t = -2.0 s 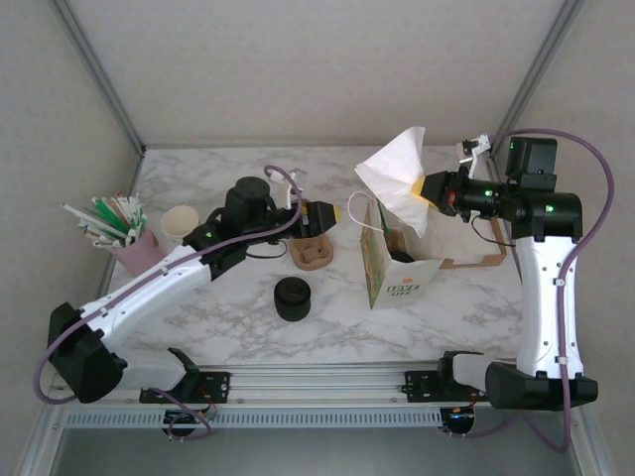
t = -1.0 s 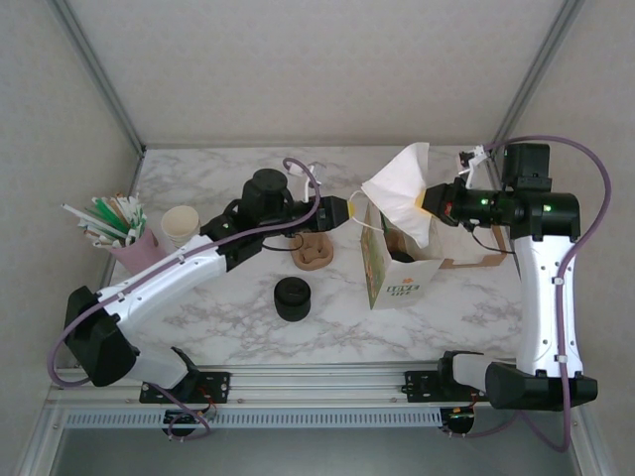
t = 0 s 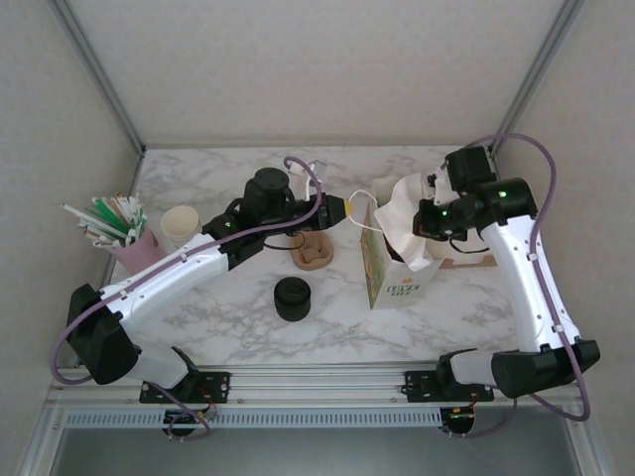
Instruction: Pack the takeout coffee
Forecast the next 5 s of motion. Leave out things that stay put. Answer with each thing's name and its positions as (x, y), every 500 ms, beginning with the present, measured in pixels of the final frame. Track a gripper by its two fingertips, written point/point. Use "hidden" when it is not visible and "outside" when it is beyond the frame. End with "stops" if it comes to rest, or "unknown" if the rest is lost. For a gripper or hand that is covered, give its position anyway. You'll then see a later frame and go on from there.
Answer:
robot's left gripper: (350, 207)/(350, 207) (350, 207)/(350, 207) (350, 207)/(350, 207) (349, 206)/(350, 206) (344, 205)/(352, 203) (325, 196)/(348, 192) (294, 196)/(318, 192) (274, 214)/(301, 209) (286, 228)/(315, 223) (310, 236)/(331, 232) (333, 237)/(342, 234)
robot's right gripper: (418, 230)/(418, 230) (407, 229)/(407, 229) (405, 231)/(405, 231) (398, 232)/(405, 232) (400, 220)/(419, 221) (405, 209)/(439, 212) (415, 218)/(457, 223) (442, 220)/(488, 228) (477, 220)/(523, 239) (489, 229)/(509, 251) (465, 224)/(472, 240)

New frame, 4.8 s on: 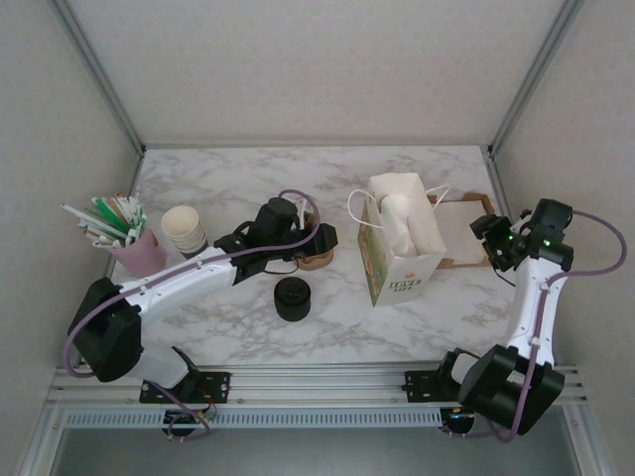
white paper napkin: (399, 226) (399, 226) (399, 226) (388, 229) (383, 233) (378, 237) stops
paper takeout bag: (400, 242) (400, 242) (400, 242) (391, 244) (386, 245) stops
robot's left gripper: (326, 239)/(337, 236) (342, 235)/(349, 233) (344, 236)/(350, 234) (344, 236)/(350, 234) (348, 230)/(354, 228) (343, 224)/(351, 222) (289, 225)/(319, 219) (230, 244)/(266, 241) (208, 238)/(244, 238) (214, 234)/(248, 239) (214, 228)/(247, 234)
robot's right gripper: (475, 229)/(484, 246) (441, 223)/(447, 236) (421, 234)/(429, 246) (405, 240)/(413, 251) (401, 245)/(409, 256) (406, 252)/(417, 263) (430, 234)/(458, 254) (444, 231)/(477, 248) (440, 232)/(472, 245) (439, 230)/(471, 243) (437, 229)/(468, 241)

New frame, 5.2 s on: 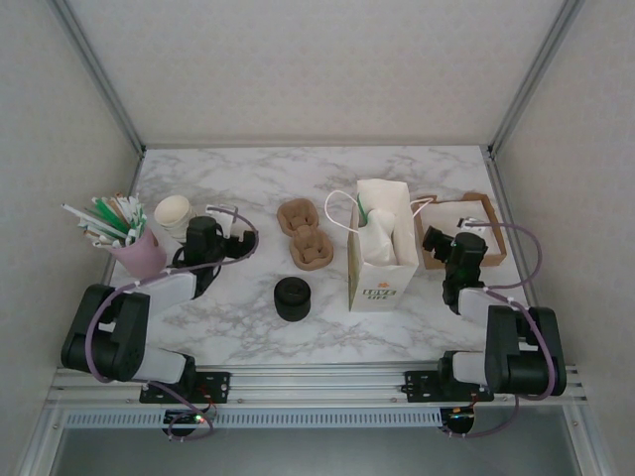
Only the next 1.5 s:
robot's left gripper: (218, 224)/(250, 230) (224, 212)/(256, 220) (228, 209)/(259, 218) (229, 208)/(260, 217)
robot's right gripper: (436, 229)/(468, 240) (425, 230)/(457, 237) (416, 230)/(449, 234) (415, 230)/(448, 233)

